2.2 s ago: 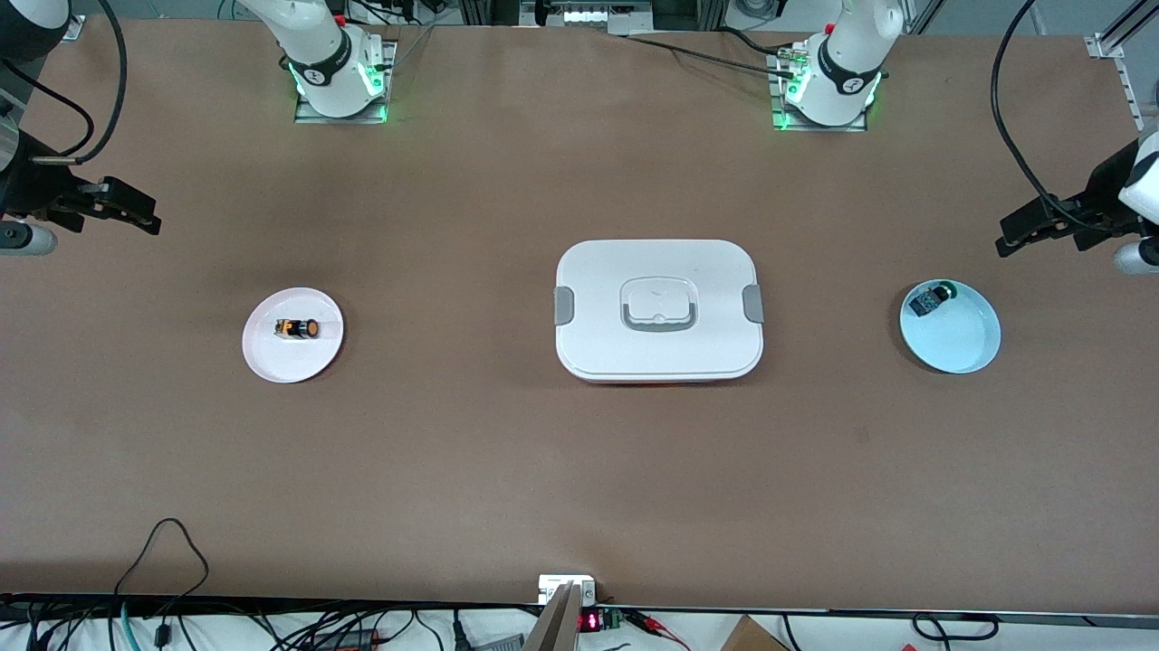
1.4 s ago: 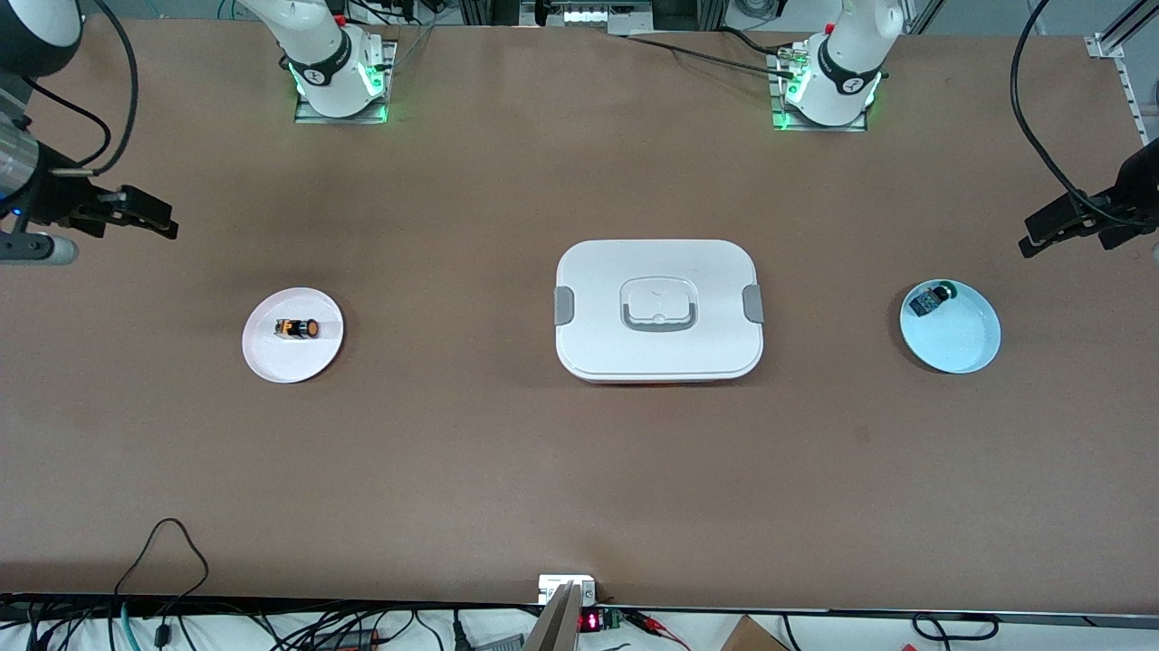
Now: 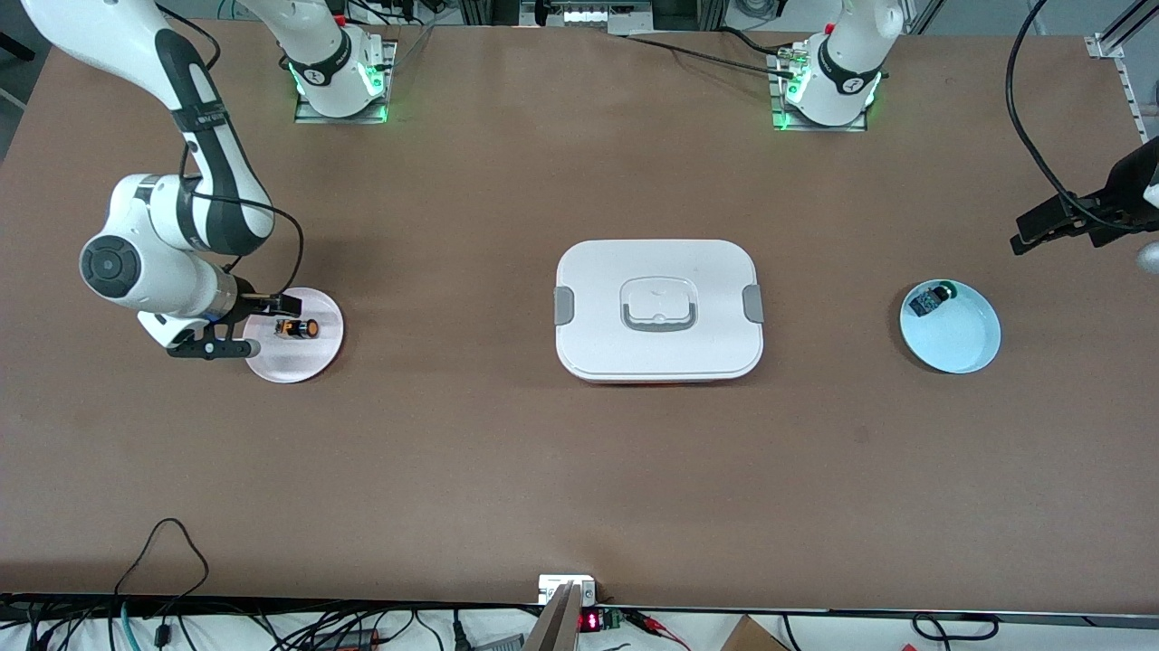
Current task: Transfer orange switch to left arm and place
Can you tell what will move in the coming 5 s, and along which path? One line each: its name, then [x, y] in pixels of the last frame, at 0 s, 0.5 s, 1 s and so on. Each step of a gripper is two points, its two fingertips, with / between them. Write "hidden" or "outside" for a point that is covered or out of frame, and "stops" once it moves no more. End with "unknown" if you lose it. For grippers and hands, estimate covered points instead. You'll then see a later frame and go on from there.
orange and black switch: [297, 329] [297, 329] [297, 329] [297, 329] [297, 329] [297, 329] [287, 325] [271, 318] [263, 317] [299, 313] [395, 293]
robot's right gripper: [246, 312]/[294, 312] [264, 317]/[309, 319] [269, 322]/[313, 324] [270, 322]/[315, 324] [269, 324]/[313, 326] [275, 325]/[309, 326] [280, 327]/[313, 326] [258, 322]/[295, 314] [235, 325]/[278, 307] [277, 324]/[318, 293] [385, 325]/[412, 274]

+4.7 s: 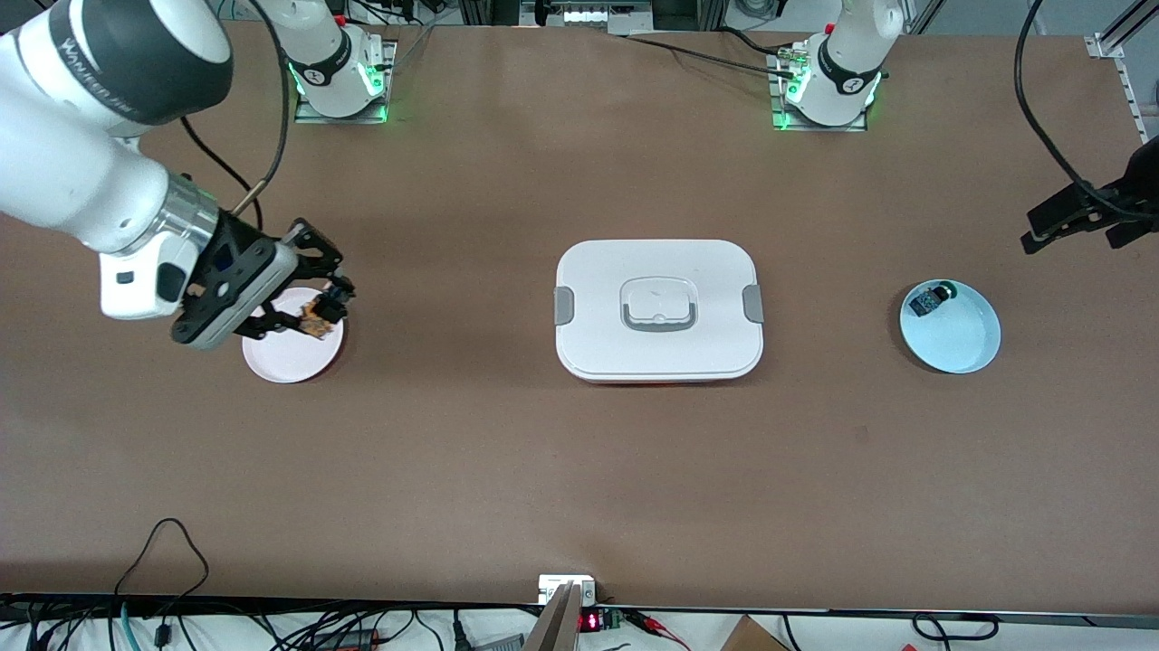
orange and black switch: [326, 309] [440, 283] [533, 246] [602, 249] [657, 237] [665, 237] [665, 237] [665, 237] [667, 237] [677, 239] [729, 251]
robot's left gripper: [1028, 246]/[1107, 241] [986, 208]/[1050, 209] [951, 198]/[963, 208] [889, 218]/[874, 217] [738, 249]/[741, 244] [711, 249]/[716, 256] [678, 246]/[688, 257] [675, 241]/[682, 249] [666, 235]/[673, 241] [667, 235]/[670, 240] [724, 254]/[726, 256]
robot's right gripper: [310, 327]/[348, 289] [434, 314]/[452, 260] [536, 277]/[542, 218] [608, 282]/[608, 224] [663, 268]/[665, 212] [669, 269]/[673, 213] [672, 268]/[677, 210] [673, 268]/[678, 210] [673, 267]/[679, 209] [675, 267]/[679, 209] [672, 273]/[679, 196]

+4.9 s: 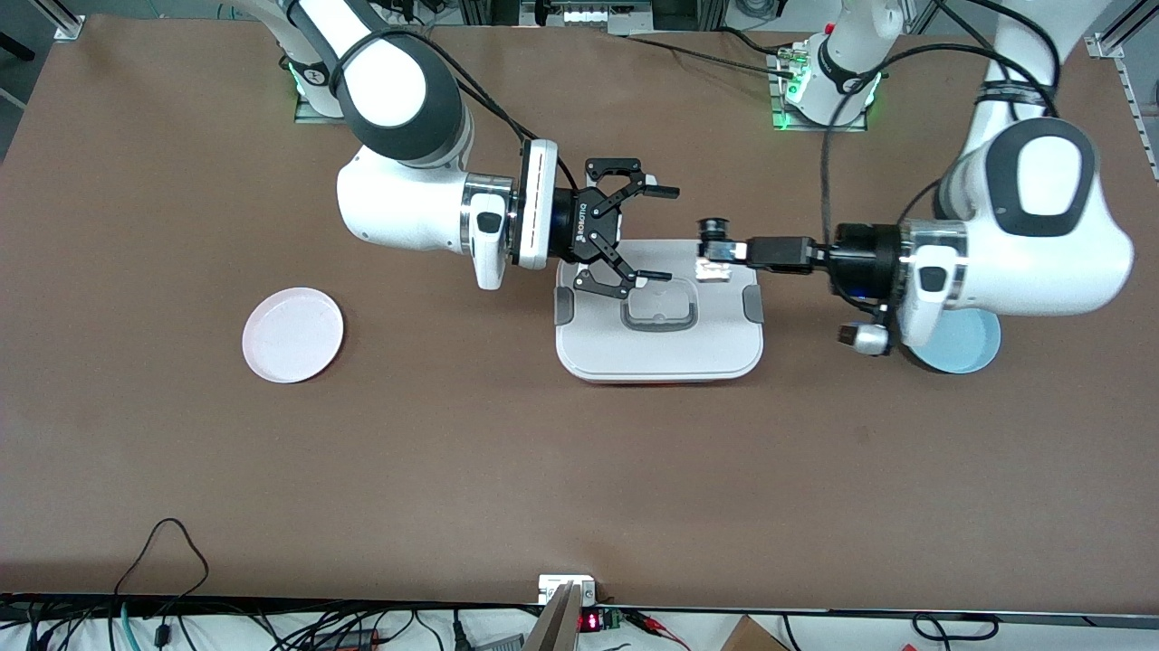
orange and black switch: [713, 250] [812, 258] [910, 257] [953, 282] [954, 300] [956, 317] [954, 329] stops
robot's left gripper: [706, 250]/[709, 253] [806, 260]/[816, 263] [903, 256]/[924, 257] [943, 285]/[965, 284] [953, 306]/[973, 306] [951, 317]/[969, 318] [949, 331]/[967, 331] [955, 343]/[995, 345] [1002, 355]/[1064, 359] [1036, 313]/[1117, 321] [1009, 282]/[1092, 295]
robot's right gripper: [672, 273]/[679, 197] [670, 275]/[678, 198] [588, 335]/[608, 268] [492, 343]/[524, 298] [369, 298]/[418, 283] [213, 266]/[281, 262] [103, 274]/[175, 282] [86, 253]/[158, 260] stops

